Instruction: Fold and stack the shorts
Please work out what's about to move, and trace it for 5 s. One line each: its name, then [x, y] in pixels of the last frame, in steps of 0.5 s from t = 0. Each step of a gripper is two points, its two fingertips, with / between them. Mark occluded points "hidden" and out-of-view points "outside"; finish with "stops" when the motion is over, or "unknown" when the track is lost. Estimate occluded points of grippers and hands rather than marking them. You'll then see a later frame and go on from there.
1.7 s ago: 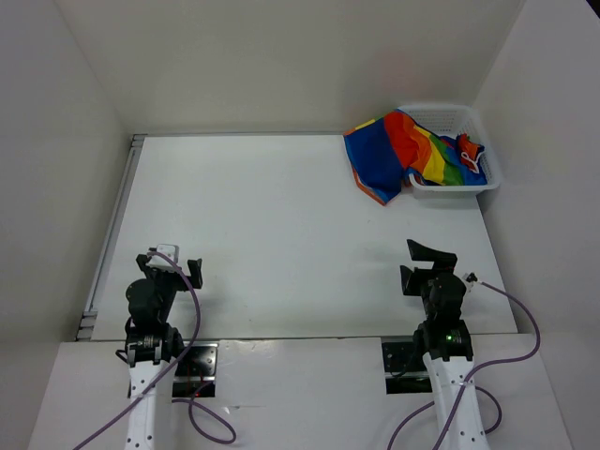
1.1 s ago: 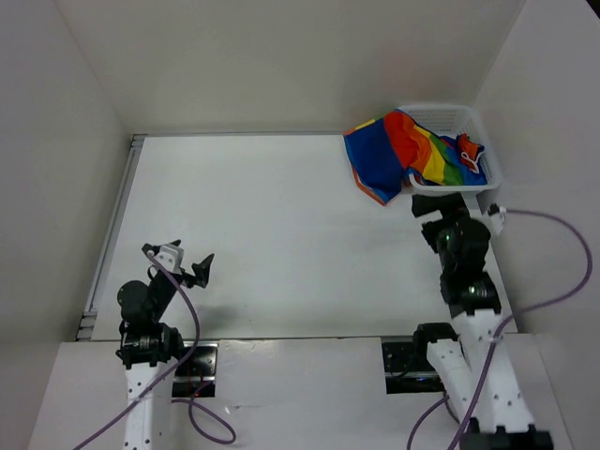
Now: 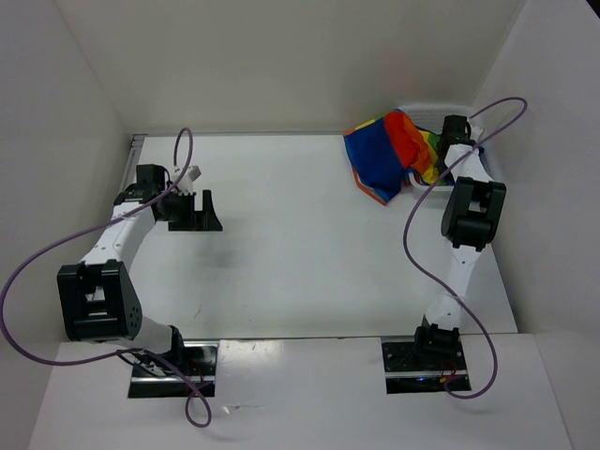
rainbow striped shorts: [407, 156] [369, 183] [331, 211] [296, 236] [296, 236] [299, 231] [289, 199] [265, 174] [253, 184] [249, 183] [246, 178]
robot's left gripper: [198, 228]/[222, 228] [198, 220]/[222, 222] [181, 185]/[210, 190] [180, 189]/[209, 193] [197, 244]/[223, 246] [225, 262]/[225, 262] [241, 89]/[241, 89] [211, 227]/[211, 227] [168, 212]/[168, 212] [172, 194]/[172, 194] [176, 191]/[176, 191]
robot's right gripper: [450, 175]/[450, 175] [447, 132]/[447, 132] [365, 67]/[365, 67] [356, 214]/[387, 219] [313, 151]/[340, 153] [314, 181]/[341, 181] [335, 153]/[362, 158] [339, 154]/[367, 162] [285, 212]/[313, 215] [251, 234]/[277, 230] [250, 226]/[260, 228]

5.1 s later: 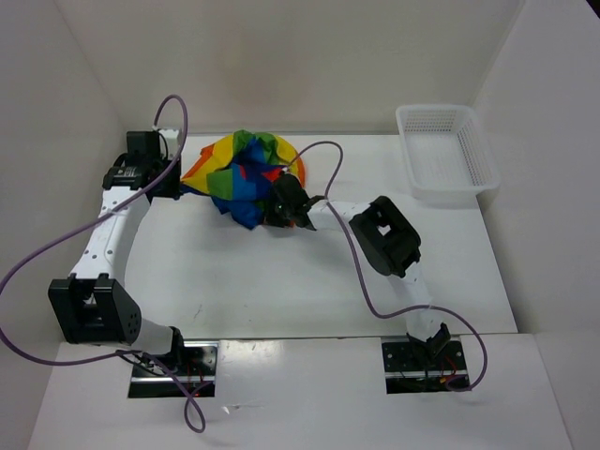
rainbow striped shorts: [245, 176] [271, 162] [289, 192] [290, 198] [291, 200] [291, 201] [290, 201] [281, 127] [279, 167] [293, 215] [304, 223]
robot's left gripper: [177, 189]/[177, 189] [176, 160]/[176, 160] [190, 210]/[190, 210] [204, 242]/[204, 242] [205, 242]/[205, 242] [204, 240]/[204, 240] [204, 238]/[204, 238] [178, 121]/[178, 121] [138, 127]/[138, 127] [176, 225]/[176, 225] [243, 141]/[243, 141]
robot's right gripper: [261, 222]/[261, 222] [326, 147]/[326, 147] [325, 198]/[346, 195] [343, 203]/[367, 218] [341, 186]/[364, 200] [330, 182]/[349, 195] [326, 196]/[327, 197] [344, 73]/[344, 73] [362, 128]/[362, 128] [344, 256]/[344, 256] [370, 245]/[370, 245]

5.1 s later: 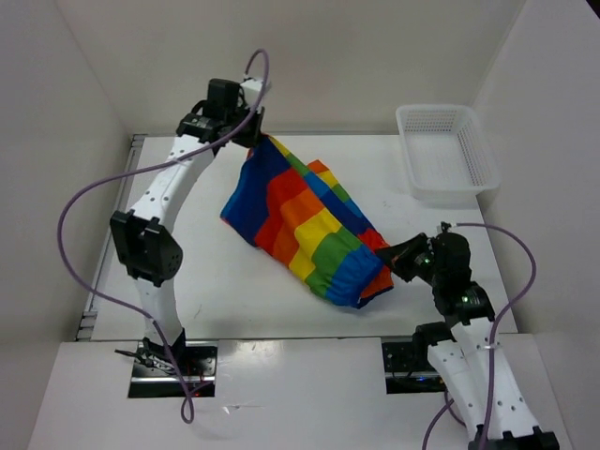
rainbow striped shorts: [306, 225] [340, 215] [347, 225] [347, 225] [347, 225] [347, 219] [302, 220] [292, 226] stops
robot's left gripper: [261, 137]/[261, 137] [317, 124]/[317, 124] [318, 139]/[340, 153] [268, 140]/[292, 149] [278, 178]/[299, 187] [284, 191]/[284, 191] [230, 230]/[230, 230] [213, 253]/[230, 256] [232, 181]/[252, 186] [218, 184]/[239, 187] [228, 192]/[235, 193]
robot's right gripper: [376, 250]/[376, 250] [392, 262]/[392, 263] [420, 224]/[426, 240] [393, 229]/[393, 229] [389, 248]/[389, 248] [392, 235]/[392, 235] [378, 193]/[378, 193] [349, 162]/[370, 166] [360, 196]/[382, 203] [357, 199]/[380, 205] [366, 205]/[373, 207]

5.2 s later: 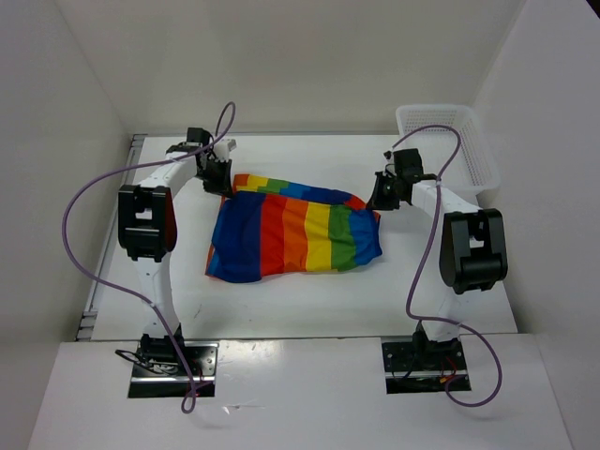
rainbow striped shorts: [290, 228] [292, 221] [297, 212] [297, 213] [297, 213] [297, 213] [295, 217] [297, 217] [298, 218] [296, 217] [291, 215]
robot's left gripper: [233, 197]/[233, 197] [236, 149]/[236, 149] [237, 175]/[245, 176] [218, 161]/[234, 163] [222, 213]/[238, 214] [229, 218]/[229, 218] [214, 241]/[223, 241] [280, 180]/[291, 186] [302, 222]/[312, 227] [244, 202]/[258, 204] [236, 220]/[244, 221]
robot's right gripper: [368, 207]/[368, 207] [380, 199]/[380, 199] [376, 194]/[394, 201] [371, 212]/[391, 226] [356, 233]/[371, 252] [360, 243]/[360, 243] [368, 225]/[368, 225] [370, 217]/[370, 217] [370, 219]/[370, 219] [374, 206]/[374, 206] [339, 186]/[339, 186]

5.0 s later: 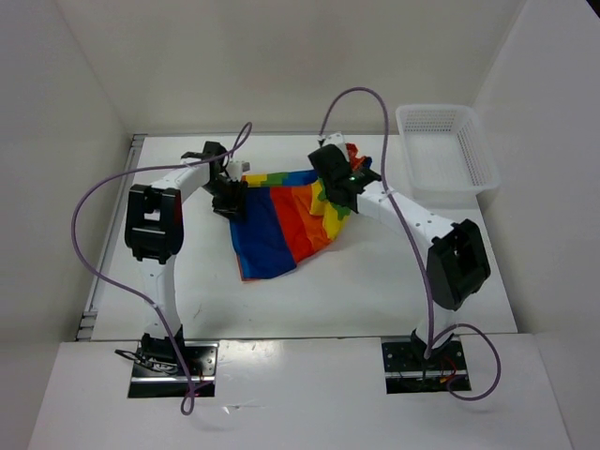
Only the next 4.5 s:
rainbow striped shorts: [292, 216] [268, 214] [246, 215] [242, 217] [242, 216] [251, 218] [275, 223] [284, 222] stops
robot's left gripper: [236, 220]/[246, 221] [239, 221]/[243, 220] [210, 212]/[222, 209] [181, 179]/[200, 176] [197, 207]/[217, 206] [200, 206]/[213, 206] [236, 202]/[247, 203] [241, 188]/[261, 193] [162, 150]/[192, 151] [138, 220]/[168, 214]
robot's right gripper: [344, 188]/[344, 188] [251, 230]/[251, 230] [233, 256]/[244, 235] [246, 197]/[258, 190] [269, 227]/[287, 222] [280, 239]/[283, 239] [315, 248]/[315, 248] [329, 242]/[357, 247] [389, 194]/[420, 204] [403, 198]/[435, 208]

